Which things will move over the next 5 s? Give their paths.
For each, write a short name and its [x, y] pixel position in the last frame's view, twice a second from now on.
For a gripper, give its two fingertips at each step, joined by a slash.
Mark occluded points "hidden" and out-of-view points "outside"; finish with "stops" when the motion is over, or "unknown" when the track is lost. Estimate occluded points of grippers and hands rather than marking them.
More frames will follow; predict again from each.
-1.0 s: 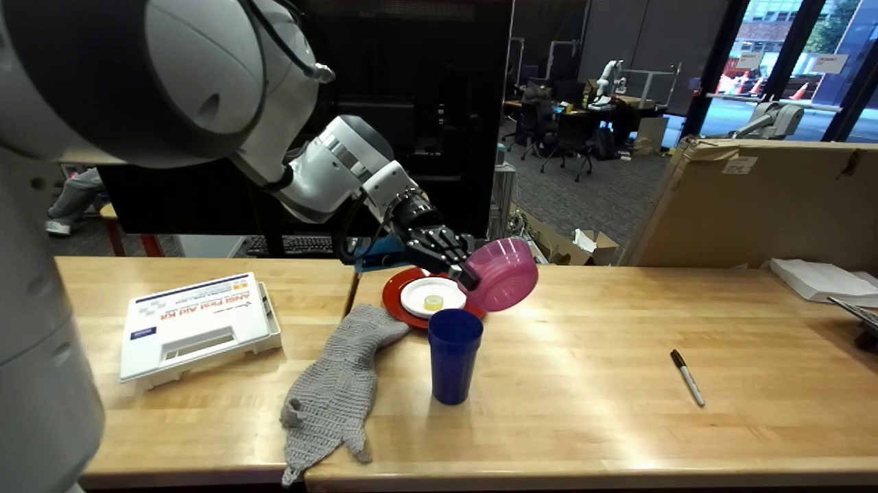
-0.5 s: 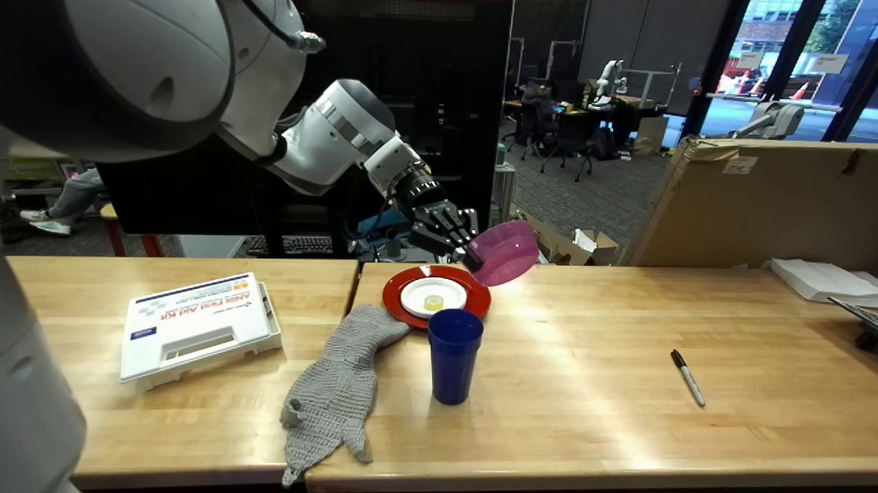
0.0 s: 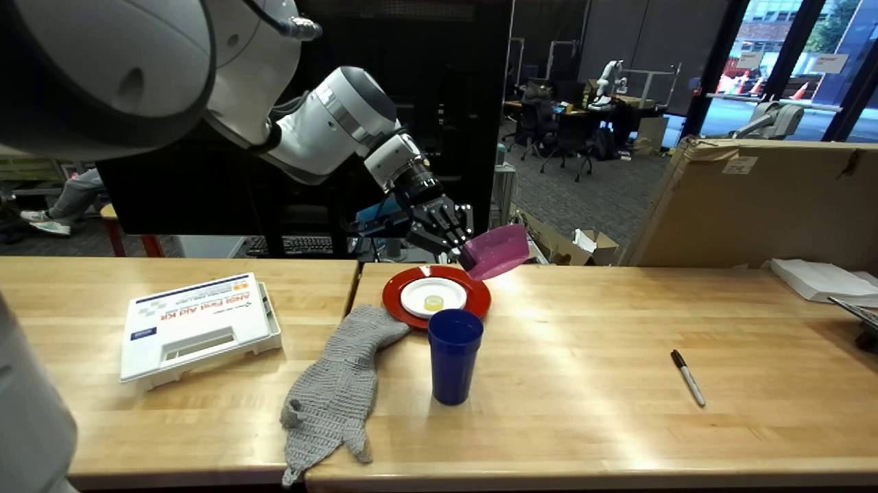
pink translucent bowl: [495, 252] [485, 254] [477, 259] [477, 266] [465, 273] [453, 274] [448, 273] [442, 270] [437, 279] stops
gripper: [474, 268]/[475, 268] [464, 269]/[466, 268] [456, 274]/[457, 273] [457, 282]/[458, 281] [447, 288]/[448, 287] [436, 289]/[437, 288] [433, 287]/[433, 286] [425, 285]/[426, 284] [424, 293]/[424, 292] stops

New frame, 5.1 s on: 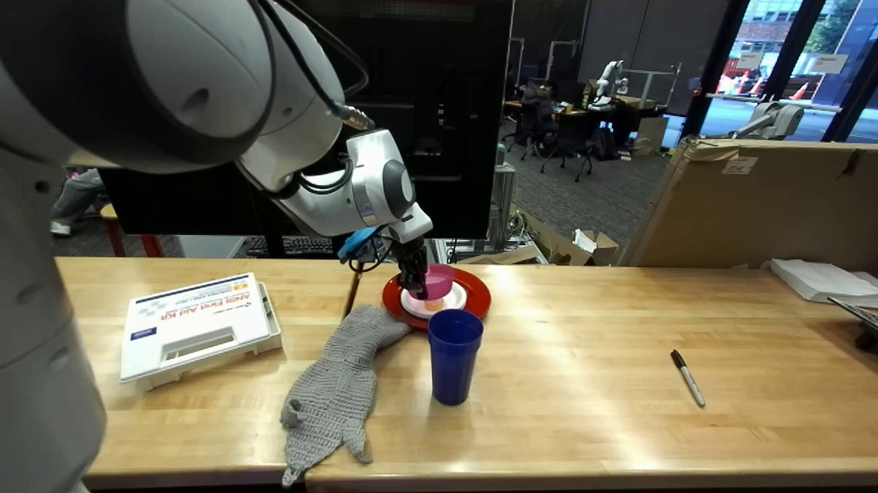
gripper: [424, 298]/[424, 297] [427, 297]/[427, 296] [427, 291]/[427, 290] [427, 291]/[427, 290] [431, 290]/[431, 289] [428, 296]/[431, 286] [419, 297]/[423, 274] [417, 277]/[416, 252] [399, 260]/[400, 237] [362, 272]/[371, 252] [320, 296]/[343, 275]

